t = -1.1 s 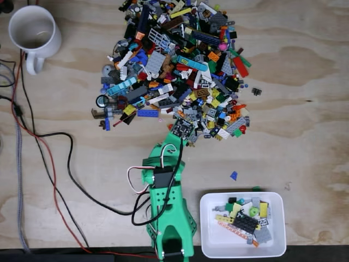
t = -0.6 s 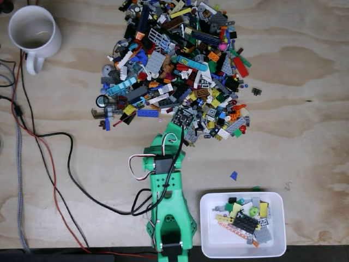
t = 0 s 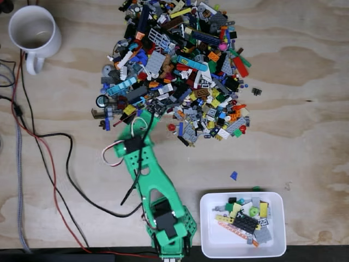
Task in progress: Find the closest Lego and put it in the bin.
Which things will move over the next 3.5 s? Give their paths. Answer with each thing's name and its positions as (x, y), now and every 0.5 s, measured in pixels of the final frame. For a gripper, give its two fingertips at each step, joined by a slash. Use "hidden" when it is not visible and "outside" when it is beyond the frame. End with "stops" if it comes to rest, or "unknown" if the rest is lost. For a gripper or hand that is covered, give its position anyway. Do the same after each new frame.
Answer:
gripper: (141, 139)/(136, 143) (122, 127)/(116, 131) (119, 127)/(117, 129) (119, 124)/(118, 124) (157, 127)/(156, 127) (233, 168)/(232, 168) (244, 210)/(243, 210) (252, 195)/(246, 195)

